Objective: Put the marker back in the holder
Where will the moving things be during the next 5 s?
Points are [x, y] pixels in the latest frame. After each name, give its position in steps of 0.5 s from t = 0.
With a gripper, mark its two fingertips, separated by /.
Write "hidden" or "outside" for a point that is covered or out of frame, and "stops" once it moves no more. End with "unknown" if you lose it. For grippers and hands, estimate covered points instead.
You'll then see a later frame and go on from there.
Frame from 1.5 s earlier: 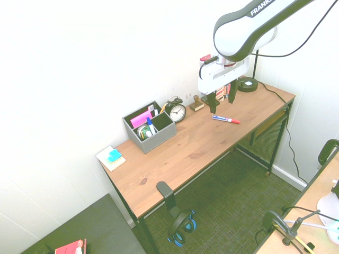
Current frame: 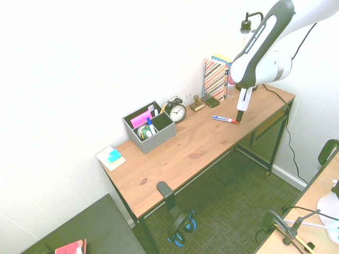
marker with red cap: [226, 120] [226, 120] [226, 120] [225, 120] [225, 121] [214, 113] [190, 115] [171, 117] [162, 119] [165, 123] [164, 124]
robot gripper: [238, 122]/[242, 108] [228, 126]/[233, 112] [226, 129]/[231, 118] [226, 128]/[231, 120] [227, 126]/[231, 122] [218, 117]/[221, 114] [191, 118]/[196, 116] [172, 120]/[177, 118] [162, 122]/[167, 121] [165, 125]/[170, 124] [163, 126]/[171, 124]

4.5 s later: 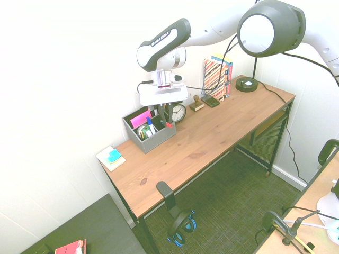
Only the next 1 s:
marker with red cap: [165, 123] [164, 125] [158, 129]
robot gripper: [165, 125]/[170, 124] [163, 124]/[172, 122] [168, 99]/[182, 93]

